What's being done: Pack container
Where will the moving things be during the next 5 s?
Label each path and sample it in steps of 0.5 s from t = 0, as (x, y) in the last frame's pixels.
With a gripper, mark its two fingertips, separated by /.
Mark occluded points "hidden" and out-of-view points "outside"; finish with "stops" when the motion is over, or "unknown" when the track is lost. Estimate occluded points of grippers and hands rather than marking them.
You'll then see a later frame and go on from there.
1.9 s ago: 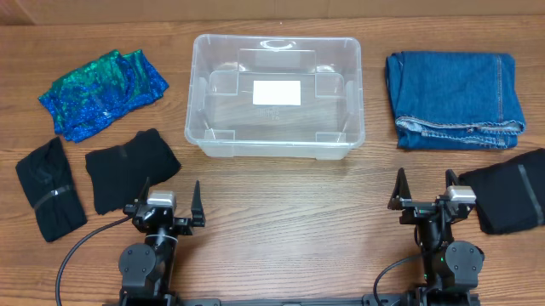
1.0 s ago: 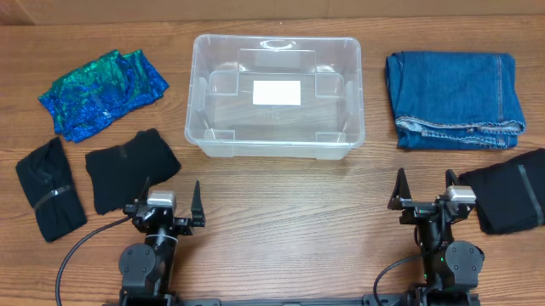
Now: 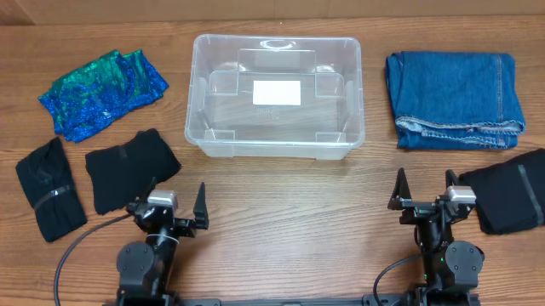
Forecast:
blue-green sequined cloth: (103, 94) (103, 94) (103, 94) (103, 94) (101, 86) (124, 70) (218, 37) (275, 38) (268, 51) (261, 65) (263, 81)
robot's left gripper: (156, 180)/(201, 185) (87, 104)/(134, 95) (63, 80)/(109, 77) (121, 84)/(153, 105) (125, 97)/(126, 97) (105, 41)/(105, 42) outside (262, 13)/(262, 13) (269, 39)/(269, 39) (274, 45)/(274, 45) (282, 36)/(281, 74)

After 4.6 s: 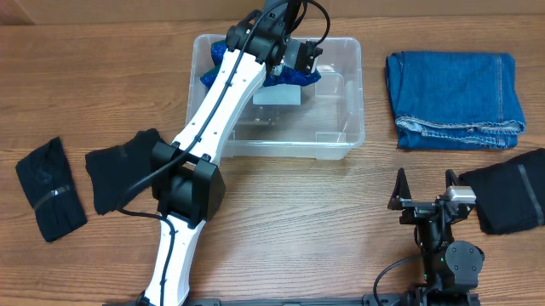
blue-green sequined cloth: (260, 67) (264, 85) (267, 102) stops
black folded cloth: (131, 169) (131, 169) (131, 169) (131, 169) (131, 169) (132, 169) (133, 170) (134, 170) (144, 107) (181, 43) (283, 45)
robot's left gripper: (274, 45)/(274, 46) (285, 37)/(289, 76) (271, 62)/(274, 65) (163, 87)/(198, 93) (96, 140)/(139, 132) (127, 158)/(160, 148) (148, 154)/(177, 146) (166, 149)/(166, 149) (140, 91)/(140, 91) (149, 16)/(149, 16) (305, 15)/(305, 15)

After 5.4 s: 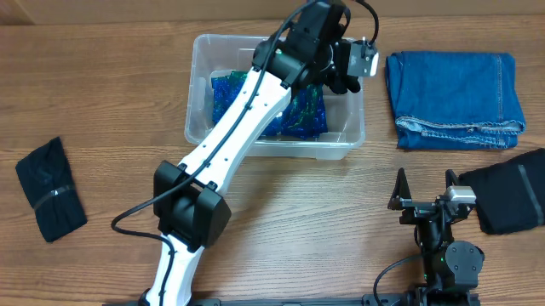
black folded cloth: (332, 72) (323, 100) stops
narrow black banded cloth: (50, 189) (50, 189) (50, 189) (50, 189) (50, 189) (50, 189) (50, 189) (50, 189) (115, 103) (226, 44) (297, 71)
robot's left gripper: (341, 47)/(341, 47) (337, 55)/(336, 90) (279, 61)/(305, 91) (174, 64)/(223, 83) (70, 127)/(116, 113) (48, 167)/(88, 148) (49, 177)/(89, 164) (61, 179)/(62, 179) (115, 97)/(115, 96) (227, 24)/(228, 24) (310, 60)/(312, 60)

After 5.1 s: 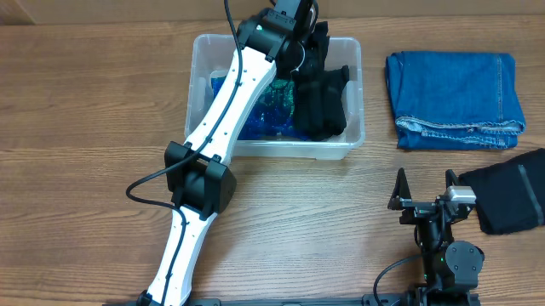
narrow black banded cloth: (312, 76) (329, 88) (329, 88) (325, 93) stops
robot's left gripper: (313, 67)/(314, 67) (325, 77)/(351, 73) (333, 72)/(334, 73) (329, 84)/(329, 84) (323, 85)/(326, 88) (166, 34)/(212, 34) (98, 49)/(143, 36) stops
robot's right gripper: (403, 170)/(450, 171) (403, 170)/(450, 171) (403, 170)/(450, 171) (403, 170)/(450, 171) (403, 170)/(450, 171) (403, 170)/(450, 171) (403, 170)/(450, 171) (407, 162)/(458, 160) (388, 126)/(429, 128) (517, 171)/(531, 215) (518, 191)/(527, 232)

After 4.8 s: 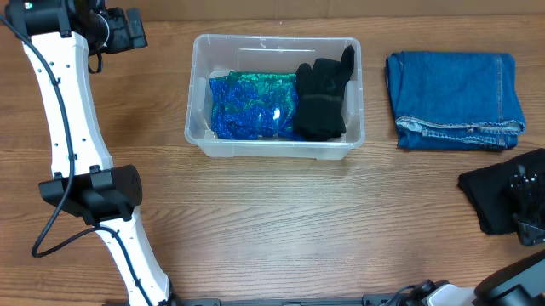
wide black banded cloth: (511, 191) (511, 191) (511, 191) (521, 147) (412, 97) (296, 55) (274, 57) (264, 67) (263, 82) stops
robot's right gripper: (508, 182)/(519, 223) (519, 196)/(531, 236) (519, 215)/(519, 217) outside (425, 65)/(426, 66) (289, 44)/(290, 45) (271, 50)/(272, 51) (238, 54)/(261, 81) (235, 72)/(277, 84) (254, 71)/(295, 64) (255, 93)/(292, 85)

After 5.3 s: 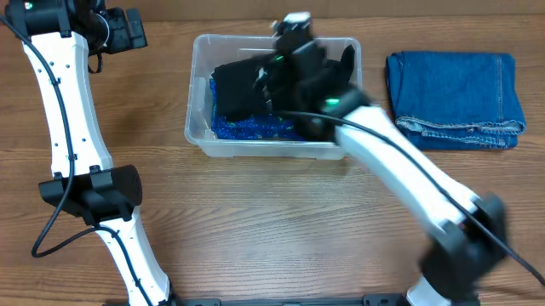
folded blue jeans: (454, 99) (454, 99) (454, 99) (454, 99) (454, 98) (451, 93) (418, 74) (354, 50) (293, 53) (289, 64) (289, 89)
robot's right gripper: (261, 60)/(306, 52) (465, 60)/(500, 96) (447, 108)/(465, 144) (437, 124)/(452, 160) (446, 126)/(447, 127) (466, 95)/(467, 97) (457, 57)/(459, 59) (328, 42)/(330, 43) (278, 46)/(280, 48) (246, 44)/(278, 64) (221, 52)/(265, 68)

